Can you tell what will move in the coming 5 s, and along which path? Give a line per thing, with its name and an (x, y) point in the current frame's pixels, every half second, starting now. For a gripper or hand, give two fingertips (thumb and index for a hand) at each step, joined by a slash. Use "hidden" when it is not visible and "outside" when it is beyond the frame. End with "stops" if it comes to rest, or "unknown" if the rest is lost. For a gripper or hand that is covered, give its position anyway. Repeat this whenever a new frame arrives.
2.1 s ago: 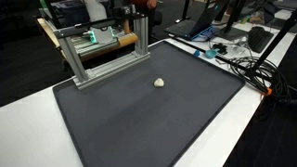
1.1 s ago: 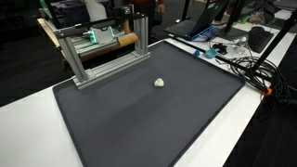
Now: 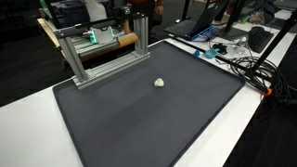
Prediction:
wooden dough roller: (128, 35) (128, 35) (128, 35) (128, 35) (128, 35) (128, 35) (130, 33) (141, 22) (150, 24) (153, 26) (157, 37)
human hand: (157, 12)/(159, 15) (155, 12)/(158, 14) (156, 11)/(159, 14) (157, 11)/(159, 14) (157, 11)/(160, 14) (157, 11)/(160, 14) (157, 10)/(160, 14) (158, 8)/(160, 11) (171, 14)/(173, 17) (178, 18)/(179, 22) (174, 14)/(176, 18)
gripper: outside (117, 5)/(132, 3) (116, 2)/(131, 0) (117, 6)/(133, 4) (118, 13)/(132, 10) (119, 14)/(129, 13) (121, 12)/(129, 11) outside outside outside (151, 5)/(160, 4)

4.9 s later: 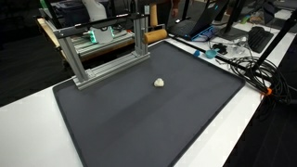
wooden dough roller: (155, 29) (163, 56) (161, 72) (161, 74) (161, 77) (160, 79) (159, 77) (157, 75) (156, 74) (154, 73) (151, 68)
human hand: (172, 15)/(173, 18) (180, 13)/(182, 16) outside outside outside outside outside outside (173, 15)/(175, 19) stops
gripper: outside (158, 32)/(167, 29) (157, 51)/(166, 49) (157, 53)/(166, 50) (156, 60)/(164, 57) (156, 63)/(165, 60) (157, 65)/(166, 62) (154, 63)/(163, 61) (150, 55)/(158, 52) (151, 57)/(158, 54) (145, 48)/(152, 46)

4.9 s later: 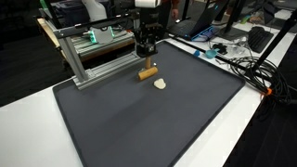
wooden dough roller: (148, 70) (158, 64) (159, 70) (161, 76) (162, 79) (160, 79) (157, 76) (155, 76) (154, 75) (155, 76) (161, 80)
white dough: (160, 84) (160, 84) (160, 84) (160, 84) (160, 84) (159, 84) (156, 82) stops
gripper: (144, 52)/(152, 50) (152, 42)/(160, 40) (157, 50)/(165, 47) (157, 58)/(165, 55) (159, 62)/(167, 59) (159, 62)/(167, 59) (156, 60)/(164, 58) (154, 61)/(162, 59) (155, 62)/(163, 60) (155, 63)/(163, 60) (160, 64)/(168, 61)

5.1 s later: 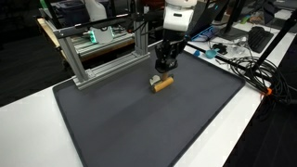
wooden dough roller: (164, 82) (172, 89) (166, 84) (158, 78) (151, 72) (148, 66) (145, 60) (156, 58) (158, 62) (159, 65) (154, 73)
gripper: (163, 67)/(171, 64) (171, 72)/(179, 69) (158, 60)/(166, 57) (156, 60)/(164, 57) (150, 59)/(158, 57) (145, 56)/(152, 54) (146, 39)/(151, 37) (165, 35)/(167, 33) (166, 41)/(166, 38) (170, 44)/(167, 40) (167, 54)/(163, 50)

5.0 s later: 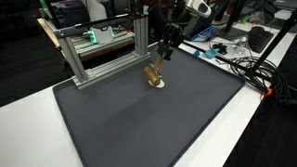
wooden dough roller: (154, 73) (158, 71) (161, 72) (161, 75) (155, 77) (152, 78) (145, 79) (151, 72) (153, 72) (157, 77) (159, 77)
gripper: (167, 54)/(163, 50) (173, 50)/(167, 46) (175, 54)/(169, 50) (174, 57)/(169, 53) (168, 59)/(164, 55) (166, 61)/(163, 57) (159, 67)/(157, 61) (166, 55)/(164, 51) (168, 54)/(166, 50) (173, 61)/(169, 56) (176, 63)/(171, 58)

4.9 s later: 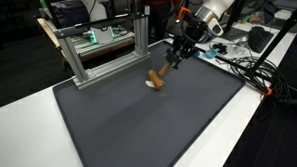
wooden dough roller: (158, 77) (162, 77) (171, 73) (175, 70) (158, 69) (152, 75) (160, 74) (170, 70) (177, 56) (174, 42) (171, 40)
gripper: (175, 63)/(171, 58) (179, 62)/(174, 57) (184, 59)/(178, 54) (188, 49)/(182, 46) (170, 50)/(166, 47) (165, 58)/(161, 54) (174, 57)/(169, 54) (181, 56)/(176, 52) (191, 32)/(185, 30) (185, 23)/(181, 20) (169, 18)/(169, 14)

